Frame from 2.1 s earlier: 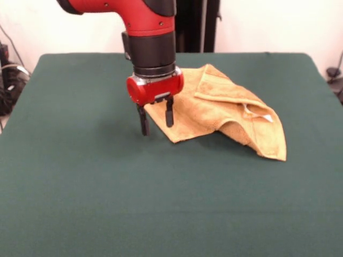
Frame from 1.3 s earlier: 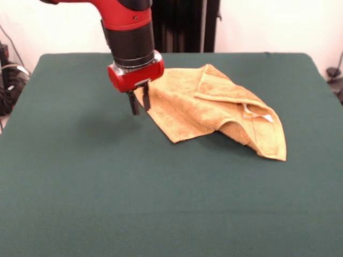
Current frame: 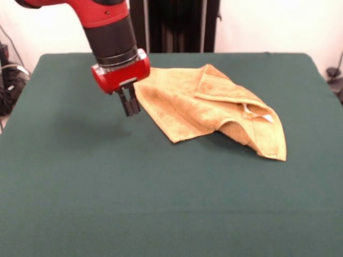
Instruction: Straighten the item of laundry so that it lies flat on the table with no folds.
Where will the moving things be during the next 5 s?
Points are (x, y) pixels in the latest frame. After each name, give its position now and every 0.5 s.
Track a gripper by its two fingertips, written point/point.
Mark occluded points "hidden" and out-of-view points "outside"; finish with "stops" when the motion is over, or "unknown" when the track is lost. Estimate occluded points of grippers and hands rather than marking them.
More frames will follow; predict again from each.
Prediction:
robot gripper: (130, 116)/(137, 114) (132, 119)/(140, 116) (151, 122)/(158, 118) (161, 122)/(168, 118) (164, 121)/(171, 117) (171, 122)/(178, 119) (173, 123)/(180, 119) (174, 124)/(180, 120) stops

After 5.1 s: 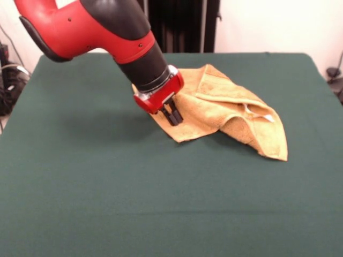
orange towel: (212, 107) (212, 107) (212, 107) (212, 107) (213, 111) (214, 129) (214, 140) (213, 146) (209, 153) (205, 157) (205, 157)
robot gripper: (175, 125)/(181, 122) (175, 125)/(181, 122) (175, 125)/(181, 122) (175, 126)/(181, 122) (181, 142)/(187, 139) (188, 171)/(195, 168) (191, 188)/(198, 185) (188, 195)/(195, 193) (176, 203)/(183, 201) (131, 196)/(139, 195) (75, 164)/(85, 164)

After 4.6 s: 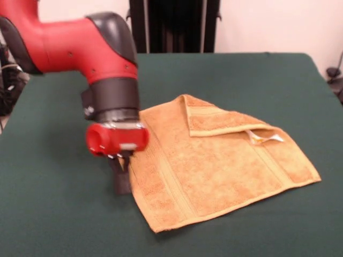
robot gripper: (121, 194)/(129, 193) (64, 156)/(74, 157) (55, 138)/(65, 137) (96, 129)/(105, 126) (138, 116)/(145, 110) (156, 104)/(163, 99) (180, 104)/(186, 98) (190, 105)/(196, 98) (191, 109)/(196, 102) (187, 116)/(192, 109) (185, 120)/(189, 113)

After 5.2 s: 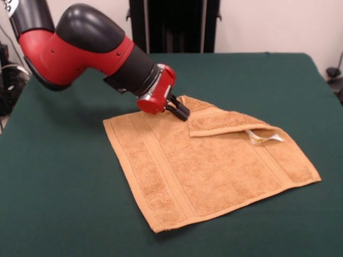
robot gripper: (185, 120)/(189, 114) (183, 120)/(187, 114) (176, 119)/(180, 112) (174, 120)/(177, 114) (173, 120)/(177, 114) (174, 120)/(178, 114) (177, 121)/(181, 115) (177, 122)/(181, 115) (178, 122)/(181, 115) (179, 122)/(182, 116) (181, 123)/(184, 116)

